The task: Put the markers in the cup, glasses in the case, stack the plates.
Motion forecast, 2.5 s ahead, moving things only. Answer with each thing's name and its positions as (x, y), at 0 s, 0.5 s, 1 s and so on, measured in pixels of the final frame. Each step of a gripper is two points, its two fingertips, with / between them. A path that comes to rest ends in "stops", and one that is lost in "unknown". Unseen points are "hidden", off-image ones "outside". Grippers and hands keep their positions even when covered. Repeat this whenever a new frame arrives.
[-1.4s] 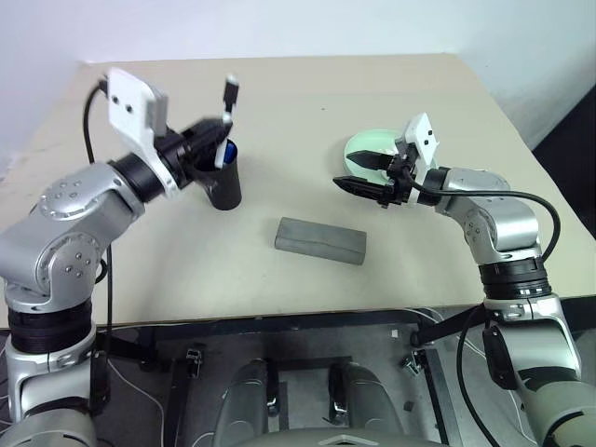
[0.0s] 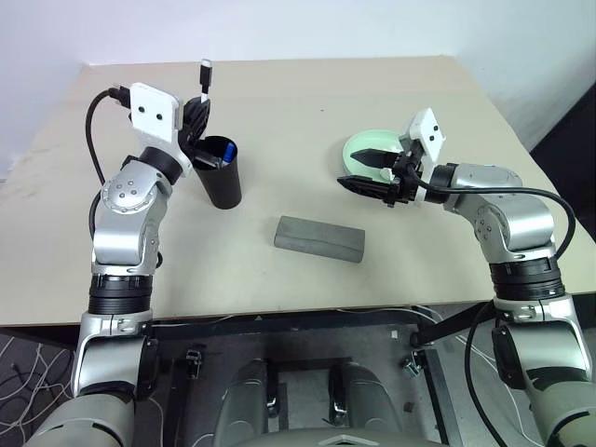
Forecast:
white marker with black cap: (204, 105) (204, 112) (206, 117) (212, 138) (223, 174) (223, 174)
left gripper: (200, 97)/(210, 100) (201, 104)/(210, 107) (203, 108)/(212, 111) (203, 110)/(217, 115) (200, 113)/(218, 120) (197, 132)/(213, 141)

